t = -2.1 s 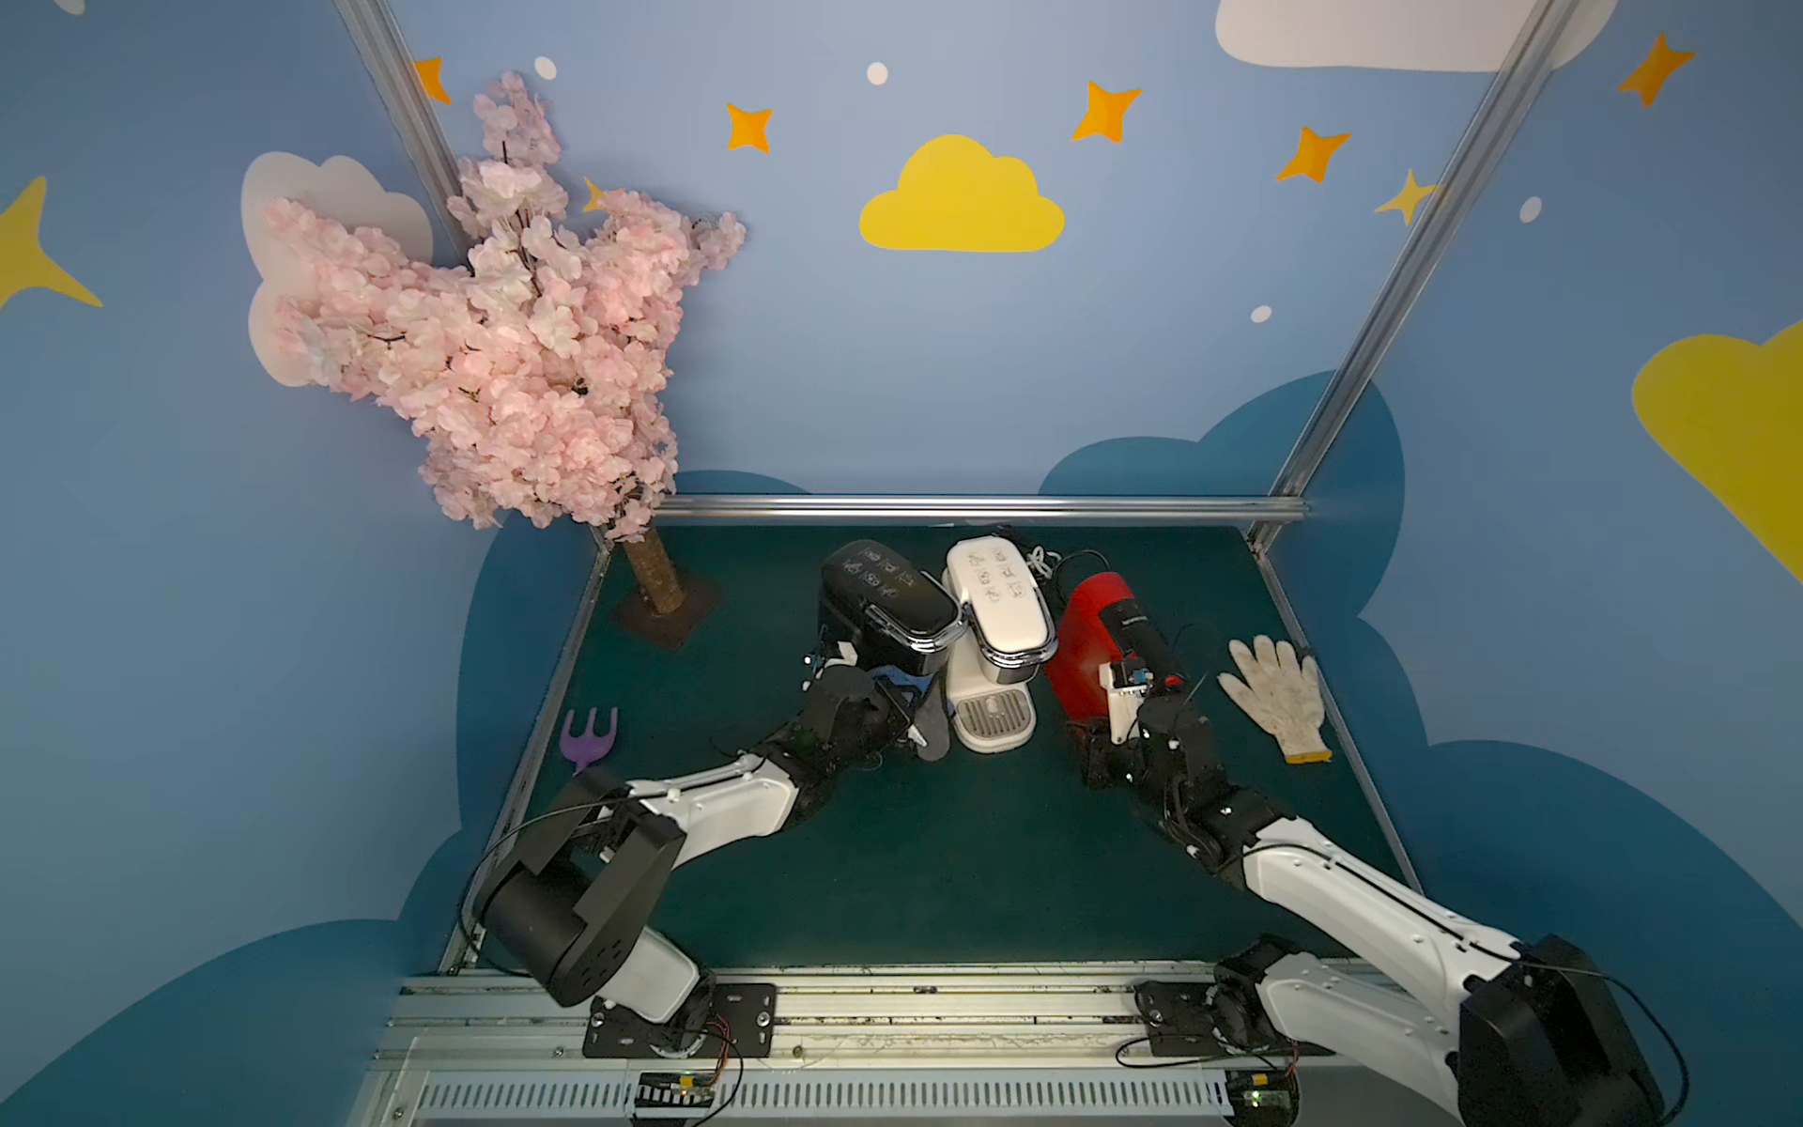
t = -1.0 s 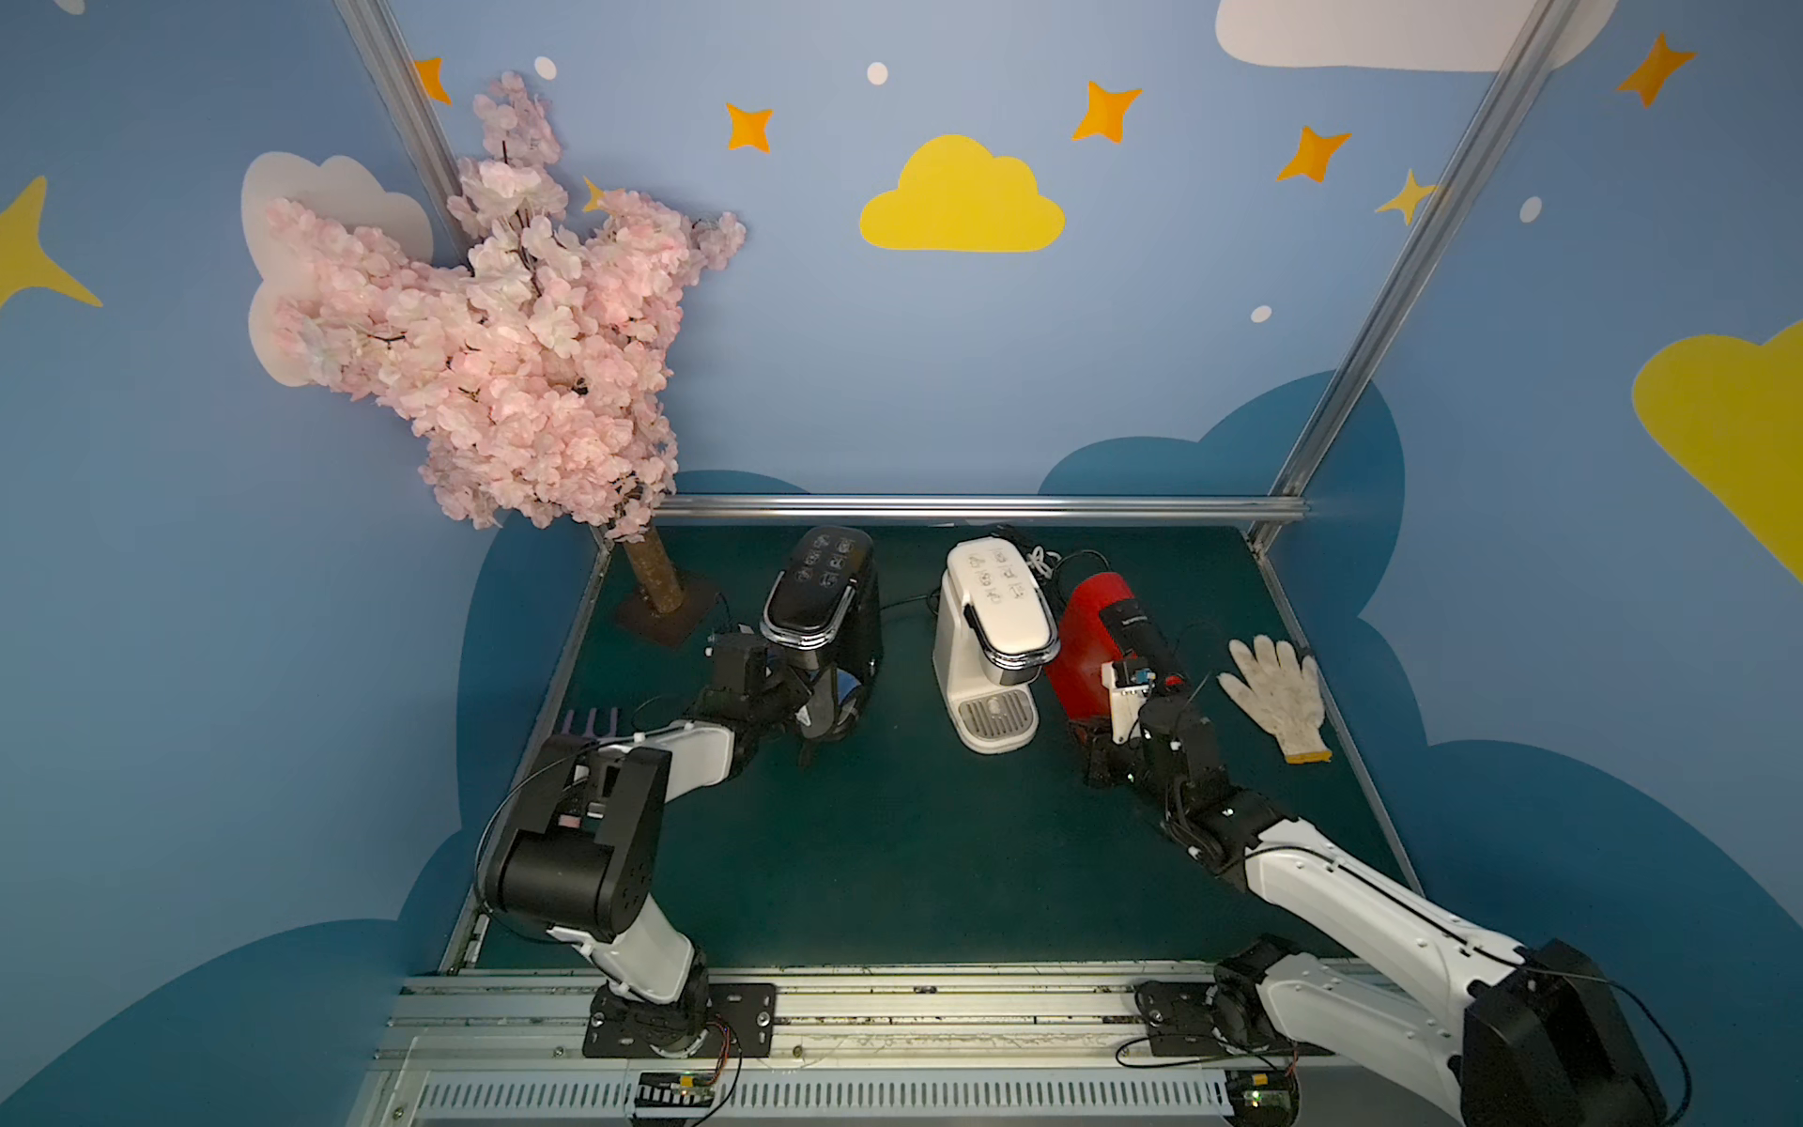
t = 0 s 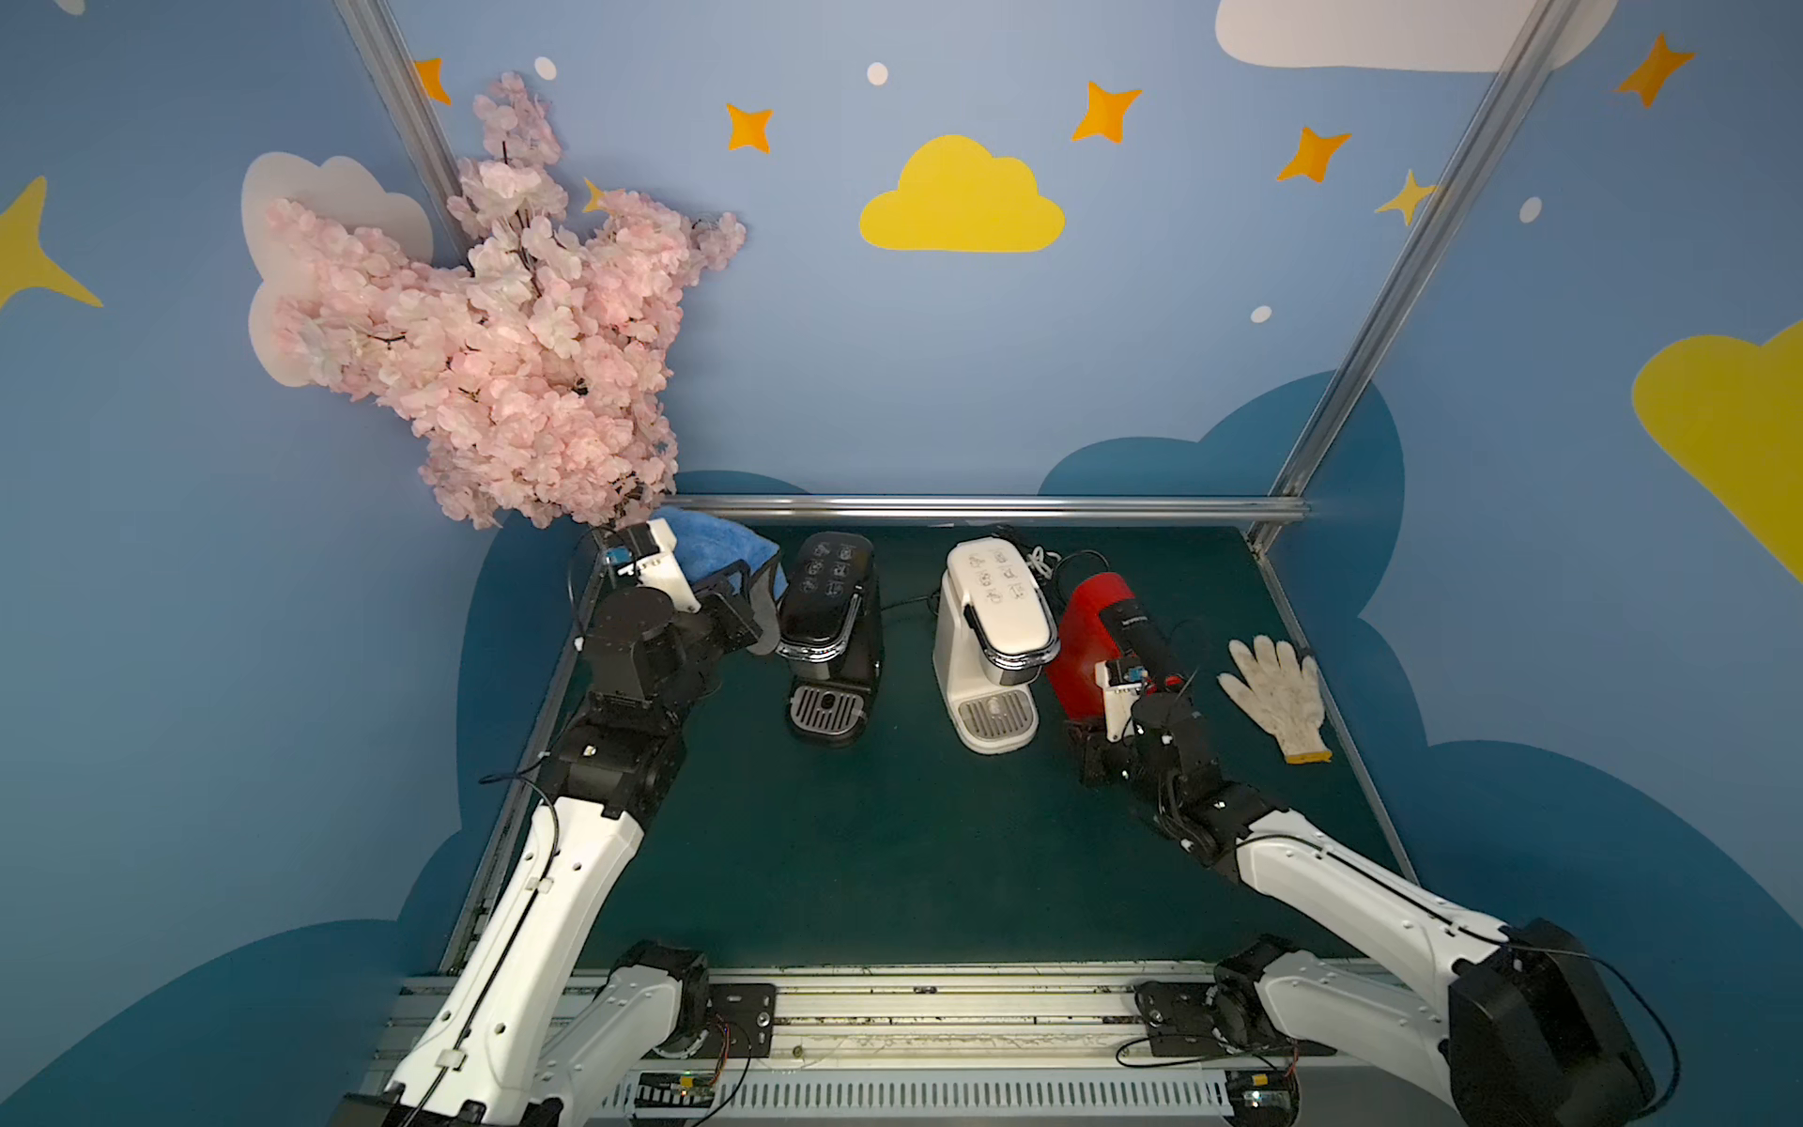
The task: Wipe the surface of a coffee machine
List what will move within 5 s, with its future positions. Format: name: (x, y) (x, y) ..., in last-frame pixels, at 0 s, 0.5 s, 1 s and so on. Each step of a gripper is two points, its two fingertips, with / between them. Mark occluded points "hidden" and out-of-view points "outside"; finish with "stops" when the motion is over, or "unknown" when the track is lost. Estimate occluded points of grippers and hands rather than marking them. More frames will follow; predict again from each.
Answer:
blue and grey cloth: (721, 575) (918, 555) (907, 569) (903, 648) (900, 662) (899, 643) (899, 626) (899, 661) (898, 673) (895, 660) (894, 699)
left gripper: (744, 575)/(752, 589) (921, 572)/(927, 586) (918, 586)/(927, 597) (913, 636)/(922, 646) (908, 647)/(916, 656) (905, 633)/(914, 641) (906, 620)/(915, 629) (905, 642)/(914, 650) (906, 646)/(914, 655) (901, 638)/(910, 647) (902, 671)/(911, 679)

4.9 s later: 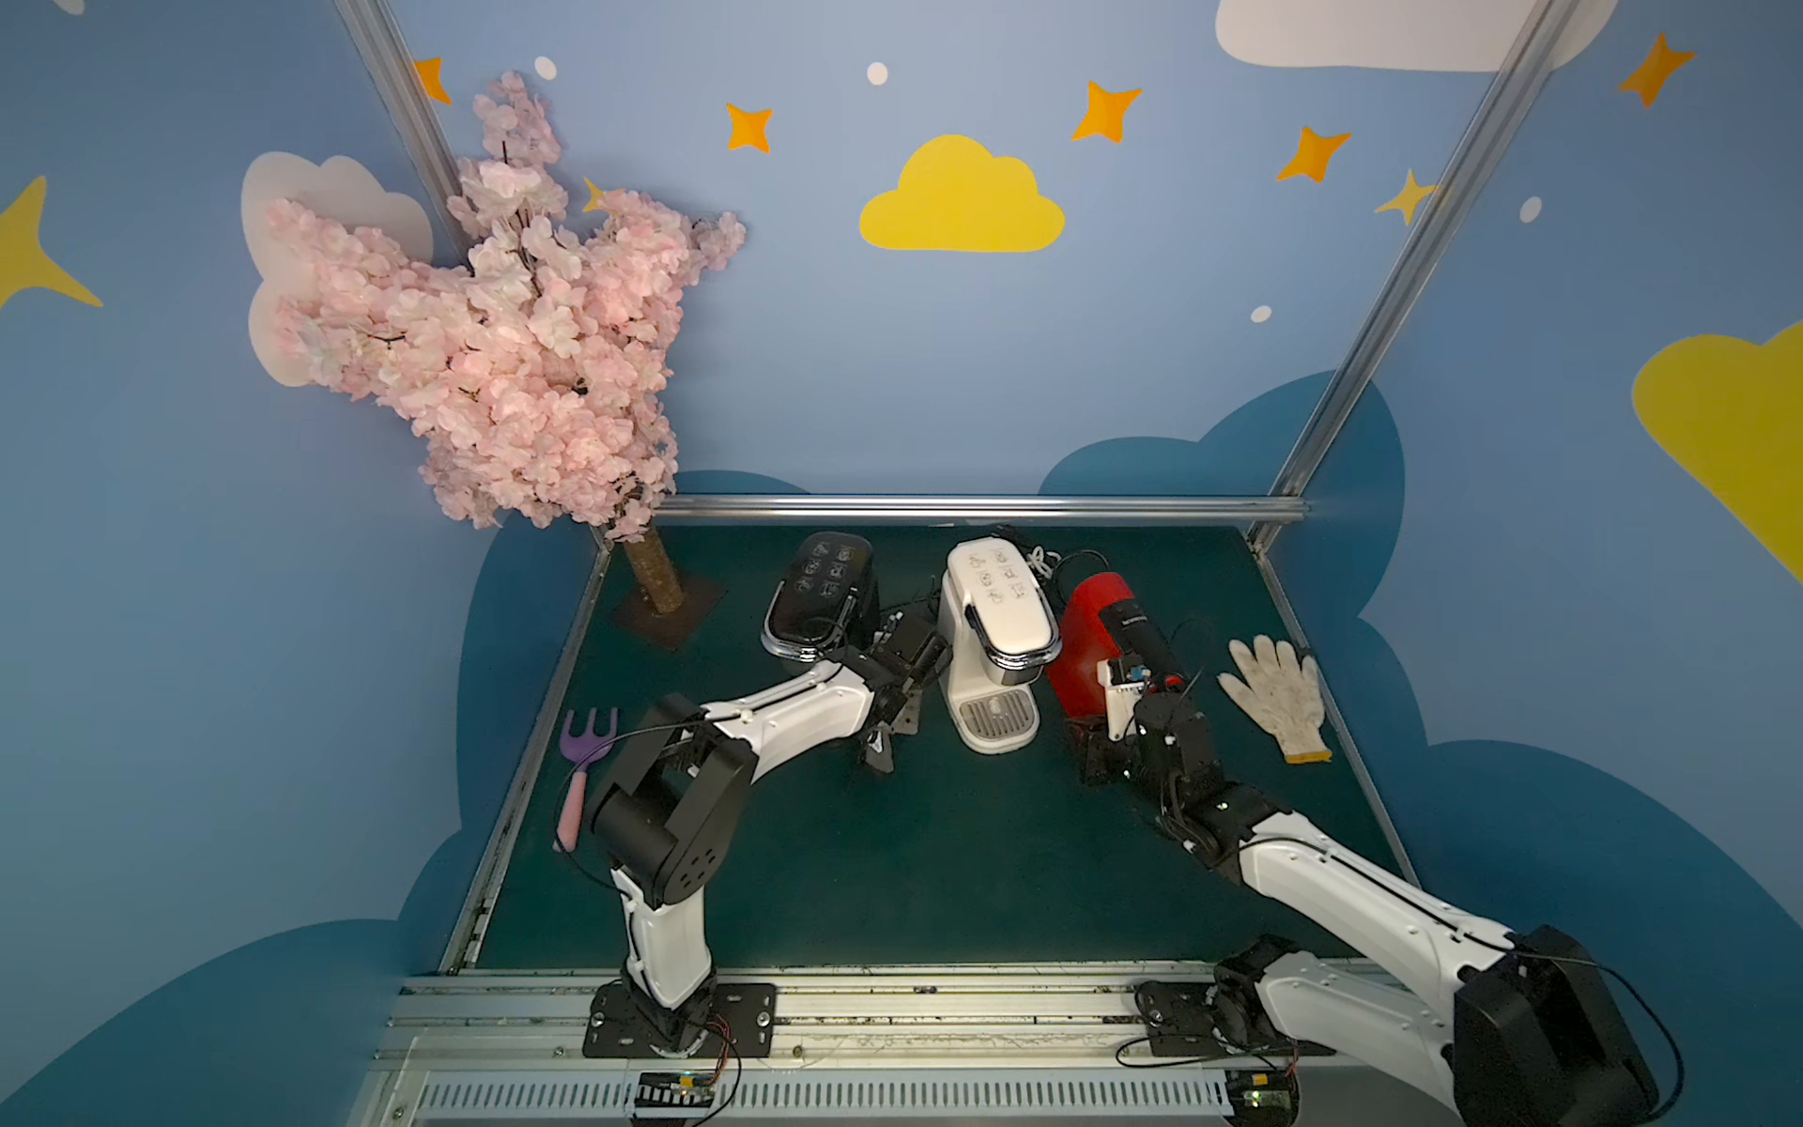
blue and grey cloth: (893, 707) (899, 665) (904, 627) (890, 687) (907, 622) (899, 642) (894, 676) (891, 619) (879, 682) (860, 726) (814, 724)
left gripper: (901, 679)/(910, 687) (905, 637)/(913, 646) (907, 609)/(915, 618) (899, 659)/(907, 668) (908, 608)/(917, 616) (903, 622)/(912, 631) (901, 646)/(910, 655) (893, 608)/(901, 616) (886, 656)/(894, 664) (871, 695)/(879, 704) (811, 720)/(822, 728)

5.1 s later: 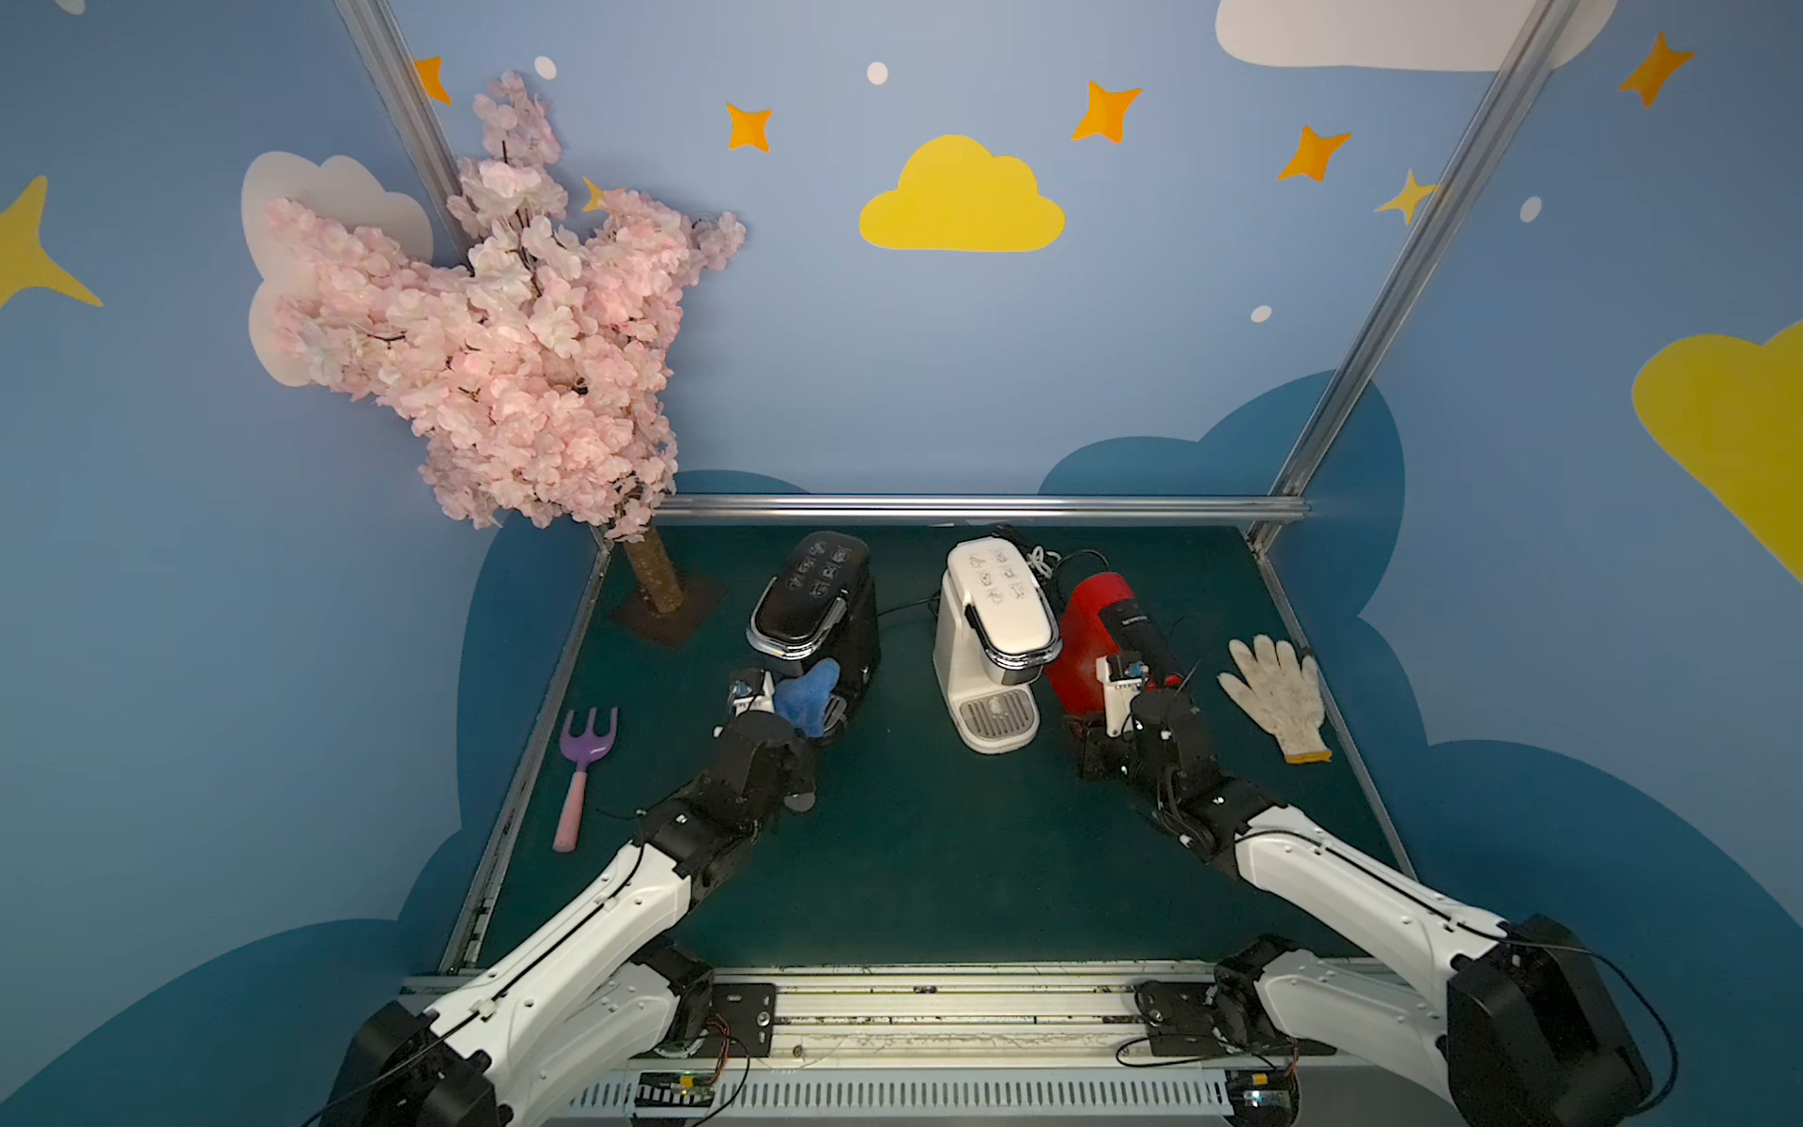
blue and grey cloth: (803, 721) (814, 721) (834, 713) (778, 703) (805, 697) (823, 705) (798, 705) (787, 704) (822, 711) (842, 715) (817, 708)
left gripper: (797, 724)/(808, 733) (806, 718)/(811, 733) (820, 713)/(825, 727) (773, 703)/(779, 718) (793, 688)/(798, 702) (811, 703)/(817, 717) (787, 707)/(793, 721) (776, 707)/(781, 721) (806, 709)/(812, 724) (830, 715)/(836, 729) (804, 713)/(809, 727)

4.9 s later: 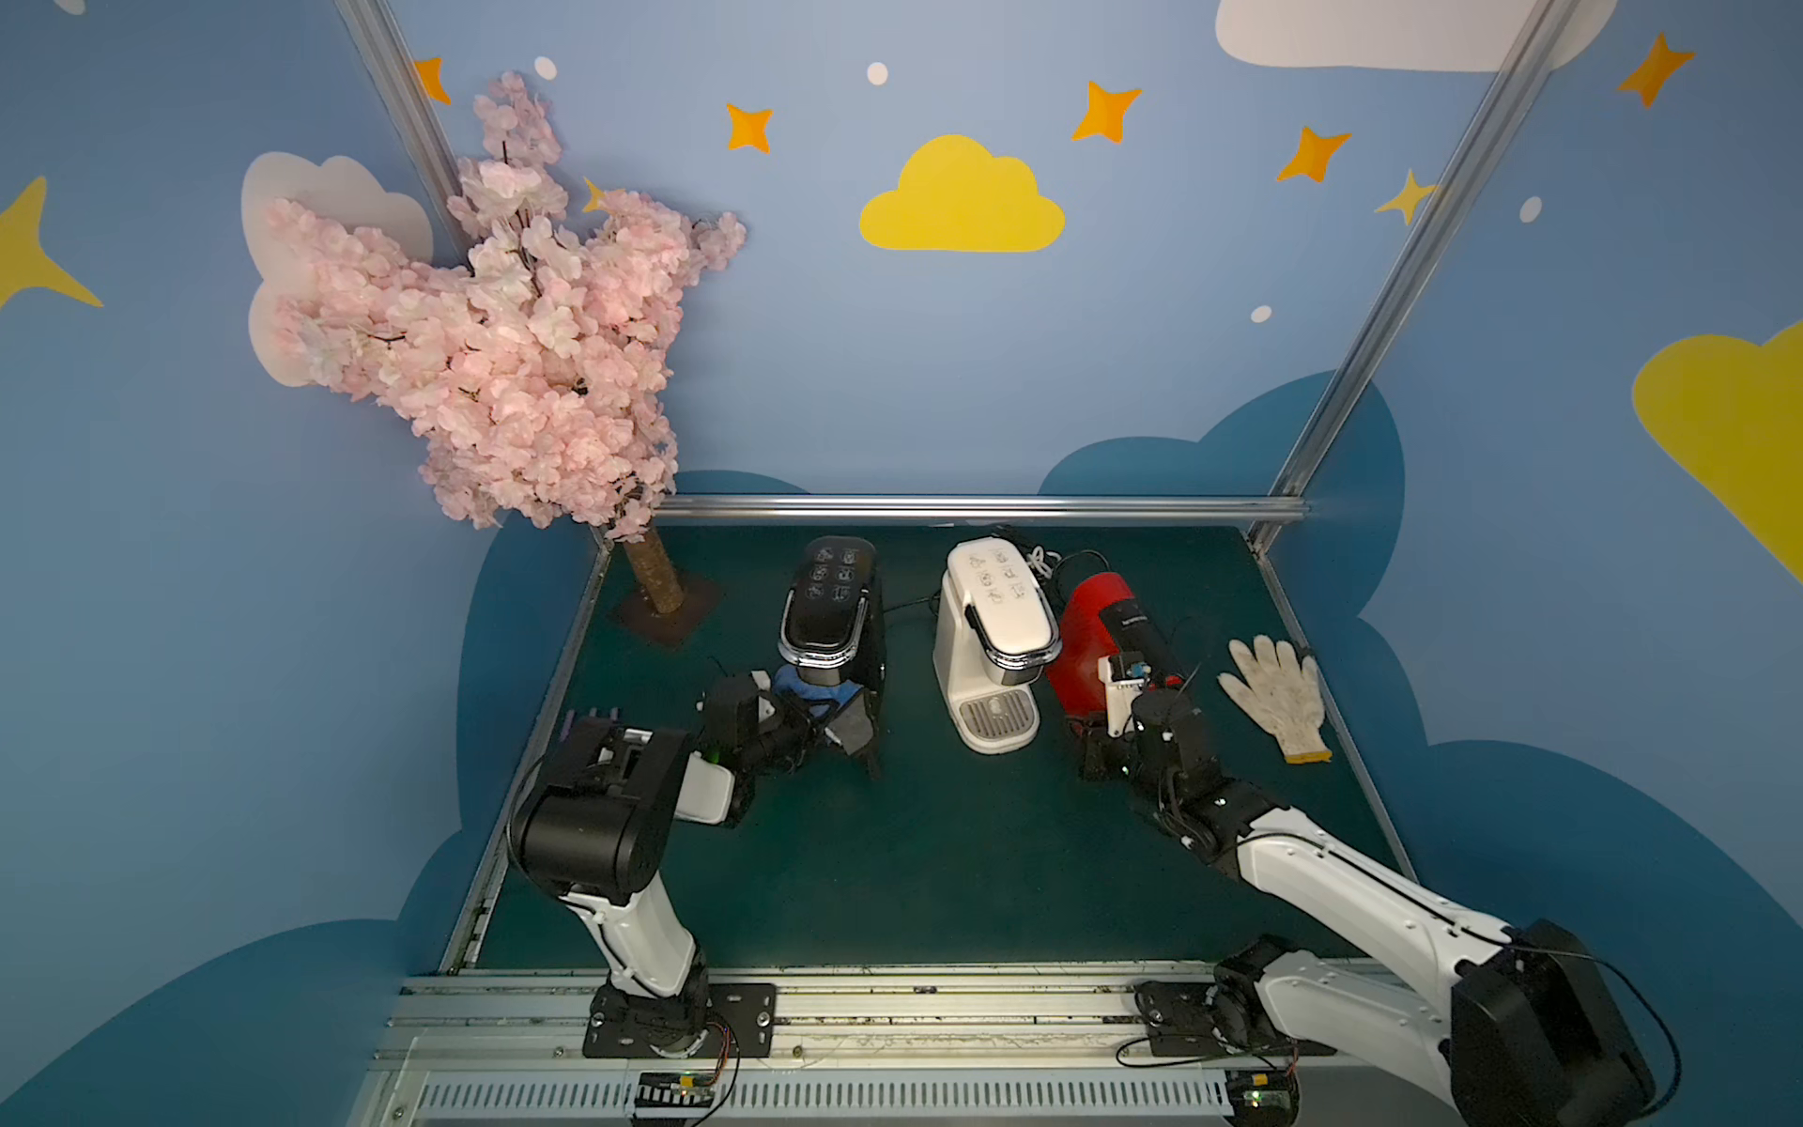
blue and grey cloth: (825, 707) (793, 711) (800, 711) (838, 713) (840, 714) (836, 705) (828, 695) (814, 685) (784, 648) (769, 629) (775, 649)
left gripper: (811, 713)/(817, 727) (783, 715)/(788, 729) (790, 713)/(796, 727) (826, 712)/(832, 726) (827, 715)/(833, 729) (824, 697)/(832, 711) (821, 682)/(830, 696) (811, 676)/(820, 690) (795, 650)/(804, 664) (785, 635)/(794, 649) (790, 655)/(798, 669)

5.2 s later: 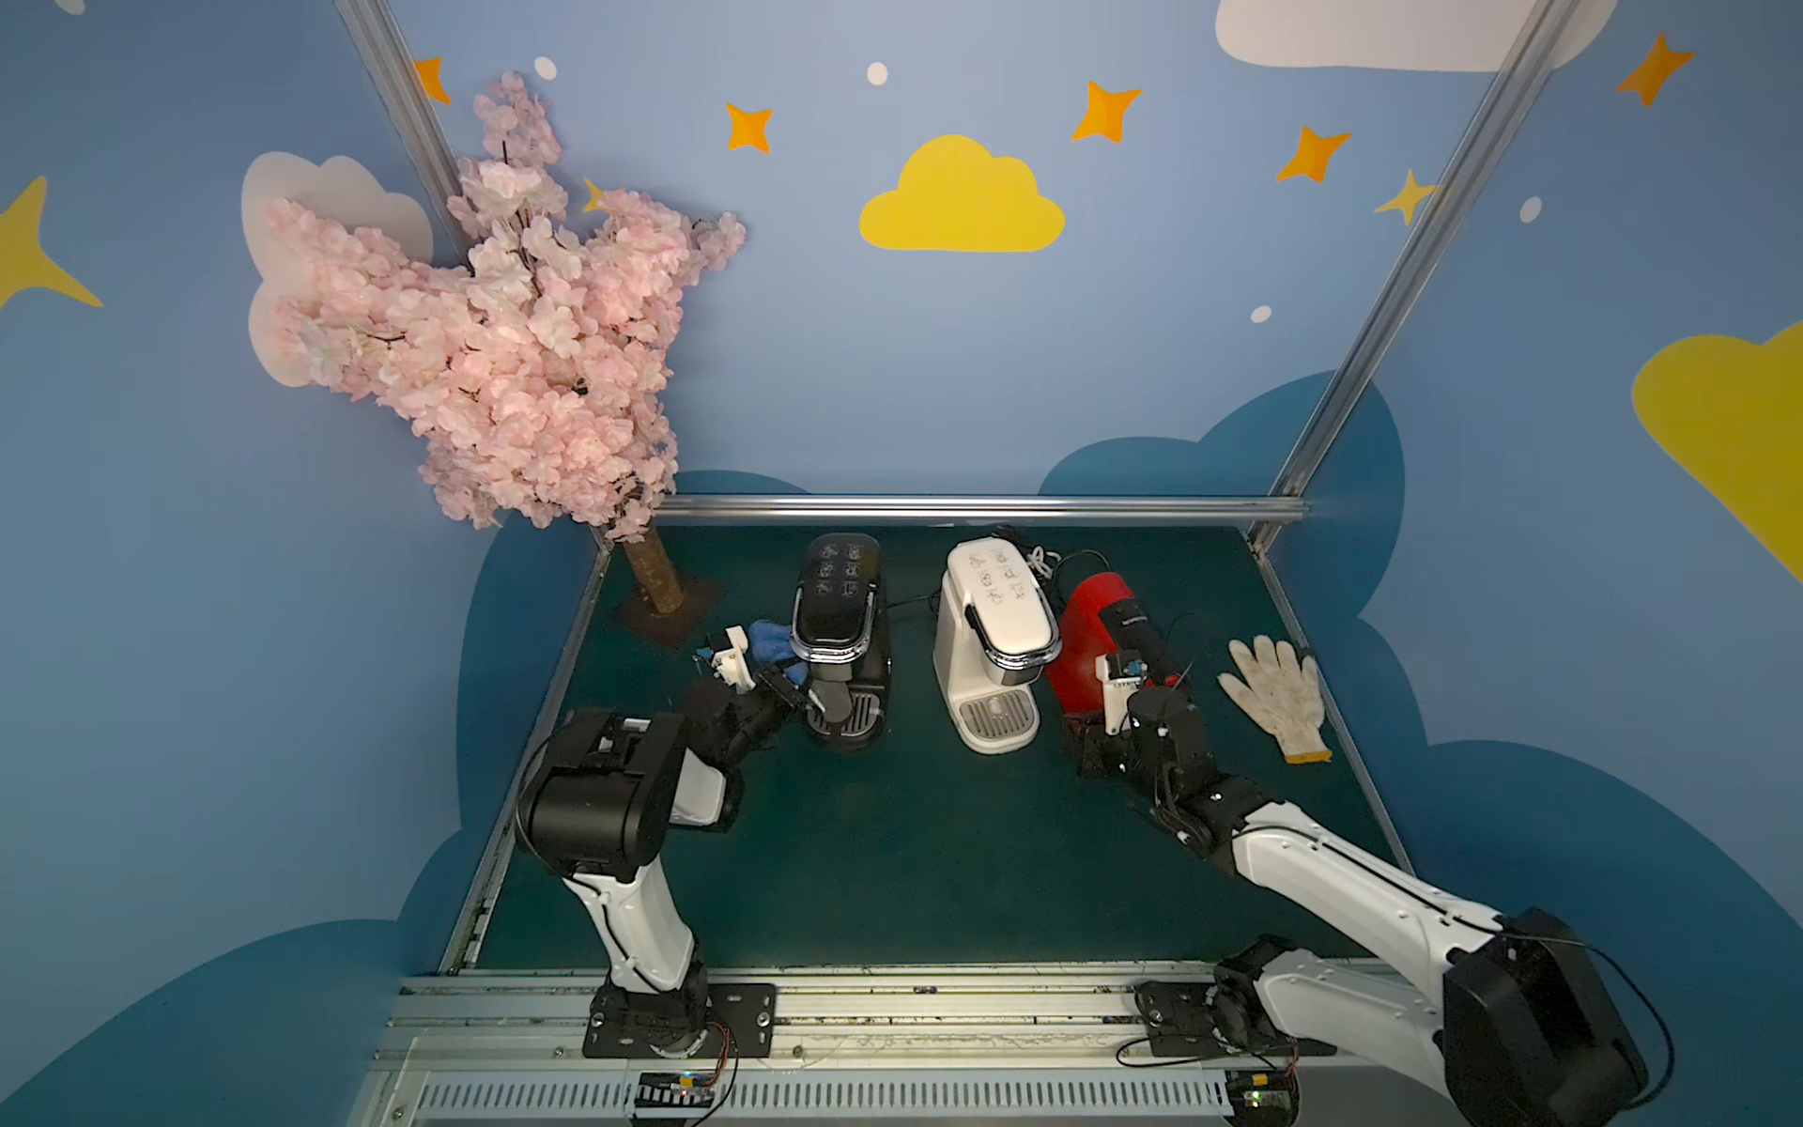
blue and grey cloth: (780, 665) (822, 690) (857, 705) (876, 693) (876, 696) (822, 709) (761, 697) stops
left gripper: (794, 671)/(803, 685) (819, 682)/(827, 696) (853, 703)/(862, 717) (870, 693)/(878, 708) (865, 696)/(874, 710) (817, 706)/(825, 720) (766, 690)/(771, 705) (754, 675)/(758, 698) (746, 667)/(752, 701) (739, 660)/(747, 704) (722, 686)/(744, 731)

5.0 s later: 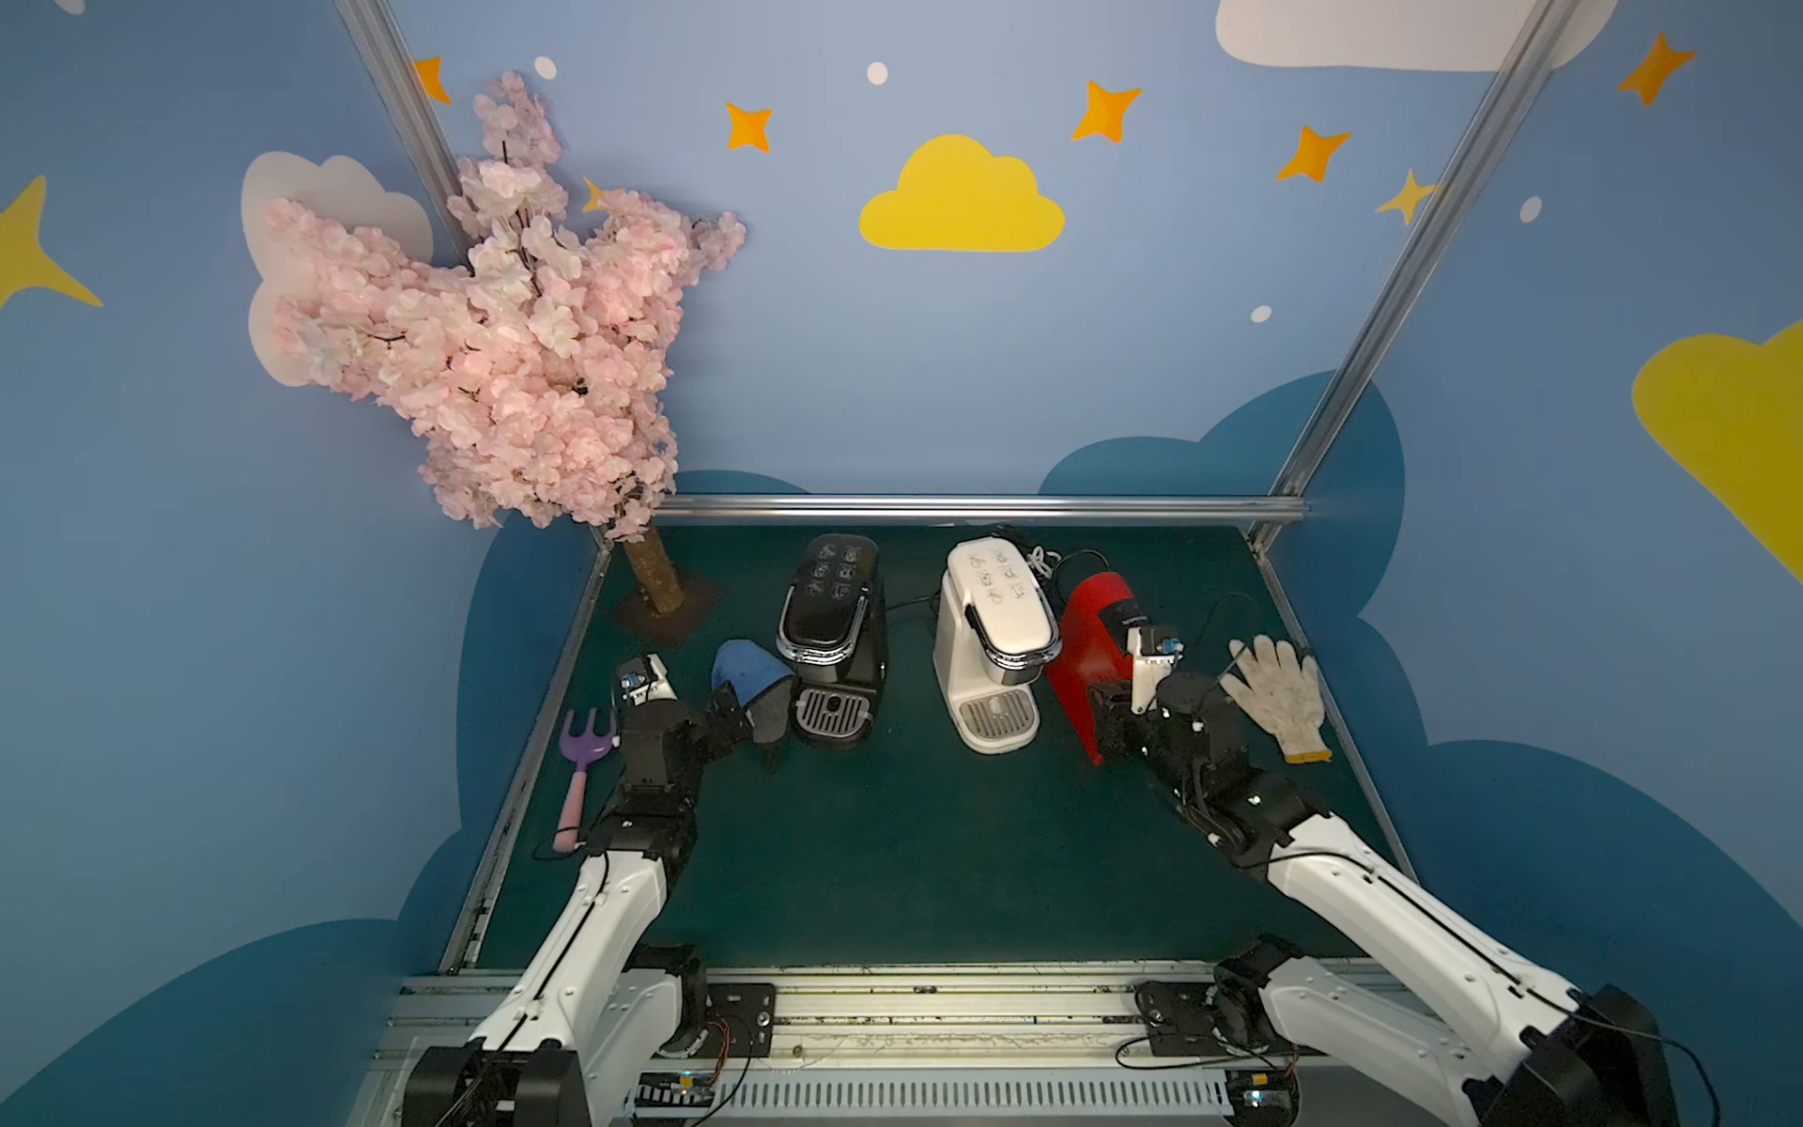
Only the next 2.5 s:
right gripper: (1090, 693)/(1104, 749) (1175, 687)/(1161, 735) (1240, 707)/(1214, 744) (1222, 715)/(1201, 749) (1201, 699)/(1188, 739) (1183, 702)/(1175, 744)

